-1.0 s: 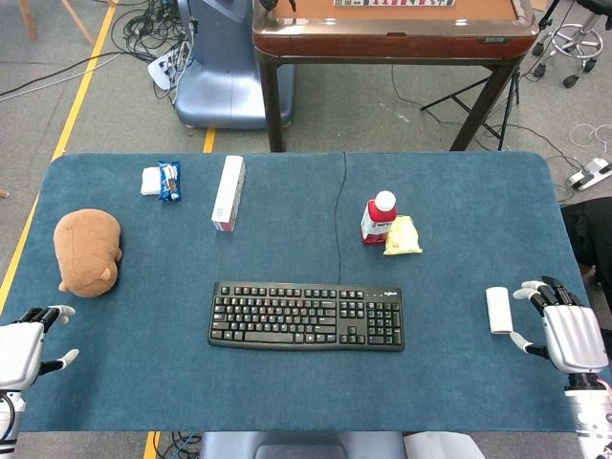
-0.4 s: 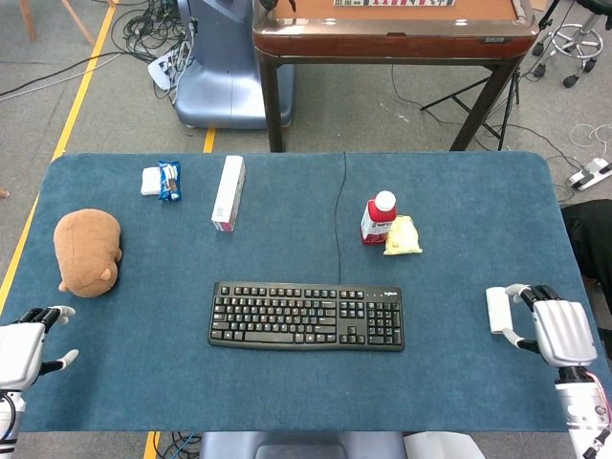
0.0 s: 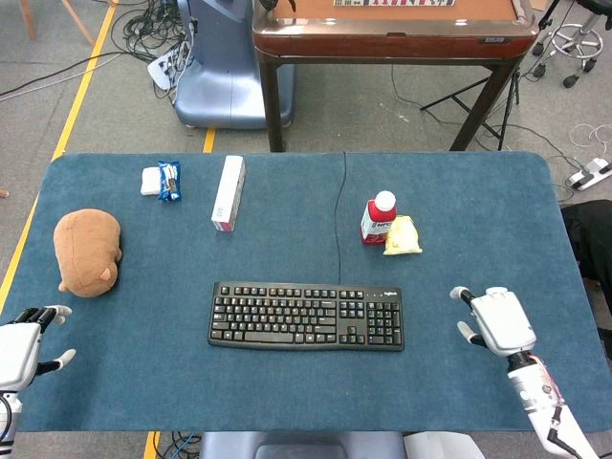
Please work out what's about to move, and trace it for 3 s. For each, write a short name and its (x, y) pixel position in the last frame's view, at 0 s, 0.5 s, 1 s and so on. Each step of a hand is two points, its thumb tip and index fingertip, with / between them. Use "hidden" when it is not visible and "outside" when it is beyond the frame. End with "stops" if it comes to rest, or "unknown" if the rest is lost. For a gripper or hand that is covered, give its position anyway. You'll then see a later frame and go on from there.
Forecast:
left robot hand: (74, 352)/(70, 311) (68, 351)/(64, 310) (63, 350)/(57, 309) (60, 350)/(55, 310) (58, 350)/(52, 311) (59, 351)/(54, 312) (67, 352)/(63, 313)
right robot hand: (460, 324)/(452, 296) (420, 319)/(408, 307) (407, 320)/(396, 312) (403, 322)/(391, 313) (398, 322)/(387, 313) (412, 318)/(400, 305) (458, 315)/(449, 288)

